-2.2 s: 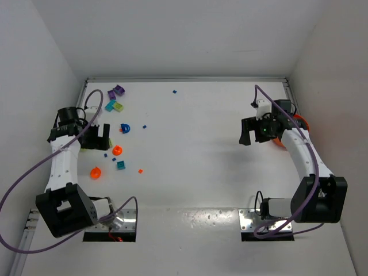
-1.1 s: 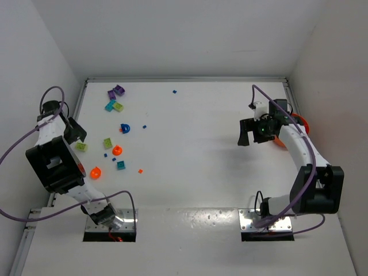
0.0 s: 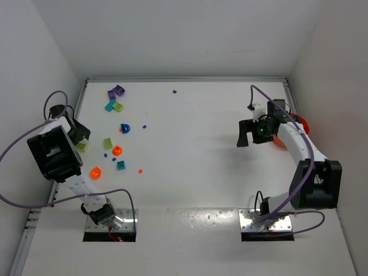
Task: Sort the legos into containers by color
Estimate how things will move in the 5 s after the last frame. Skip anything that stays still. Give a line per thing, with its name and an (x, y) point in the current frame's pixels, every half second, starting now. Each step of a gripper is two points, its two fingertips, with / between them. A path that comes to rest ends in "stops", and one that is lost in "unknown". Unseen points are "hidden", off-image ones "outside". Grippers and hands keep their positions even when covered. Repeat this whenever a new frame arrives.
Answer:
lime green lego brick: (81, 147) (83, 147) (88, 142) (109, 117) (147, 113) (166, 118) (174, 120) (177, 120) (179, 121) hidden hidden
robot's left gripper: (74, 153)/(87, 140) (78, 152)/(88, 143) (89, 146)/(94, 142) (107, 113)/(113, 113) (151, 116)/(156, 122) (169, 117)/(173, 123) (174, 121)/(178, 127) (176, 118)/(180, 124) (177, 118)/(181, 124) (178, 120)/(182, 125) (177, 120)/(185, 130)
robot's right gripper: (238, 145)/(254, 142) (237, 146)/(254, 143) (237, 146)/(253, 142) (240, 128)/(253, 118) (223, 119)/(229, 119) (205, 119)/(209, 124) (188, 117)/(196, 123) (178, 117)/(187, 123) (174, 117)/(180, 122) (174, 121)/(176, 123) (179, 126)/(180, 127)

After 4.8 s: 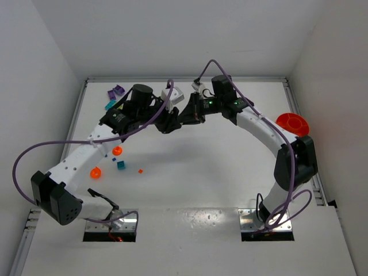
lime green lego brick: hidden (195, 129) (240, 121) (273, 126) (294, 127) (307, 131) (308, 131) (306, 132) (303, 133) (299, 137) (299, 137)
robot's left gripper: (178, 120)/(182, 125) (166, 112)/(180, 125) (144, 113)/(162, 123) (131, 120)/(151, 127) (123, 108)/(145, 113) (118, 108)/(140, 113) (118, 108)/(140, 113) (117, 108)/(139, 113) (117, 108)/(139, 113) (113, 108)/(135, 112) (91, 124)/(106, 123)
robot's right gripper: (175, 123)/(175, 123) (195, 126)/(196, 126) (243, 118)/(245, 118) (285, 128)/(288, 127) (307, 125)/(309, 126) (309, 128)/(312, 128) (311, 128)/(314, 129) (308, 129)/(311, 130) (305, 128)/(312, 131) (293, 118)/(312, 125) (277, 113)/(294, 118)

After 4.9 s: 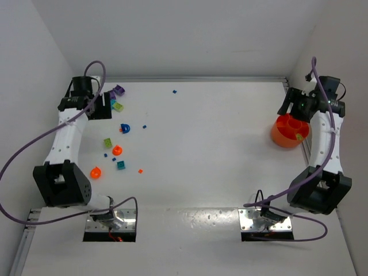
lime green lego brick: (108, 143) (108, 143) (108, 143) (107, 143) (124, 137) (148, 128) (168, 121) (177, 120) (179, 123) (180, 126) (200, 125)
robot's left gripper: (92, 117)/(109, 116) (96, 146)/(114, 143) (99, 146)/(115, 142) (101, 148)/(113, 144) (106, 144)/(111, 143) (130, 121)/(136, 123) (166, 119)/(170, 123) (173, 122)/(177, 126) (175, 124)/(179, 129) (176, 127)/(180, 131) (170, 124)/(182, 136)
robot's right gripper: (279, 112)/(297, 117) (270, 119)/(287, 123) (269, 119)/(285, 123) (268, 119)/(285, 123) (265, 120)/(280, 124) (243, 123)/(253, 128) (217, 108)/(225, 112) (190, 115)/(198, 118) (180, 121)/(187, 124) (176, 125)/(179, 127) (188, 125)/(190, 125)

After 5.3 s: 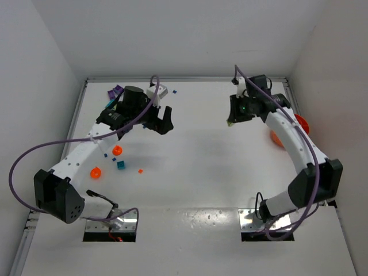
lime green lego brick: (231, 122) hidden hidden hidden hidden hidden (298, 134) stops
robot's left gripper: (158, 117)/(174, 127) (156, 120)/(172, 129) (156, 113)/(171, 123) (155, 115)/(171, 124) (155, 115)/(171, 124) (155, 115)/(171, 124) (149, 108)/(166, 117) (110, 96)/(126, 97) (108, 108)/(125, 102) (115, 110)/(130, 103) (116, 114)/(130, 108)
robot's right gripper: (230, 119)/(234, 119) (285, 125)/(290, 125) (302, 124)/(306, 125) (310, 126)/(315, 127) (306, 129)/(310, 130) (298, 128)/(313, 133) (297, 111)/(314, 117) (277, 112)/(294, 115) (274, 114)/(292, 118) (273, 116)/(290, 120) (271, 119)/(287, 122)

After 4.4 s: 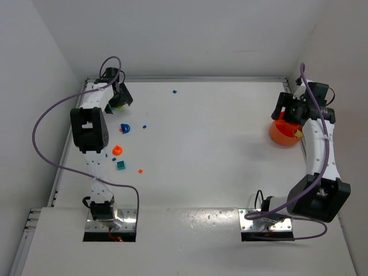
lime green lego brick: (118, 107) (118, 107) (119, 107) (119, 109) (119, 112) (127, 111) (139, 104) (143, 101) (144, 101) (155, 104) hidden
blue arch lego piece: (125, 128) (125, 128) (125, 128) (125, 128) (125, 128) (128, 138) stops
robot's left gripper: (113, 113)/(129, 105) (116, 113)/(131, 106) (113, 112)/(127, 106) (108, 113)/(119, 106) (114, 112)/(119, 109) (125, 112)/(131, 108) (139, 101)/(144, 96) (143, 99)/(147, 94) (145, 99)/(149, 94) (145, 105)/(153, 93) (130, 93)/(145, 84)
robot's right gripper: (273, 115)/(290, 119) (271, 118)/(288, 122) (271, 119)/(287, 122) (270, 119)/(286, 123) (269, 119)/(286, 123) (249, 124)/(260, 125) (189, 107)/(200, 107) (146, 101)/(161, 100) (143, 102)/(155, 101) (147, 104)/(151, 103) (223, 105)/(228, 103)

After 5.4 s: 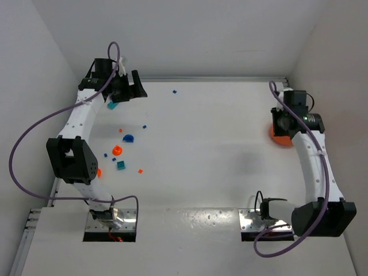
robot's left gripper: (130, 99)/(147, 95) (133, 99)/(149, 98) (135, 100)/(150, 100) (137, 102)/(152, 101) (138, 103)/(153, 102) (138, 103)/(153, 102) (125, 103)/(140, 101) (96, 105)/(111, 106) (103, 108)/(115, 110) (104, 105)/(117, 107) (115, 104)/(122, 106)
robot's right gripper: (277, 131)/(283, 131) (296, 136)/(302, 138) (300, 136)/(305, 139) (300, 131)/(305, 133) (299, 131)/(303, 134) (294, 126)/(308, 135) (280, 108)/(303, 113) (255, 115)/(273, 115) (251, 119)/(269, 119) stops

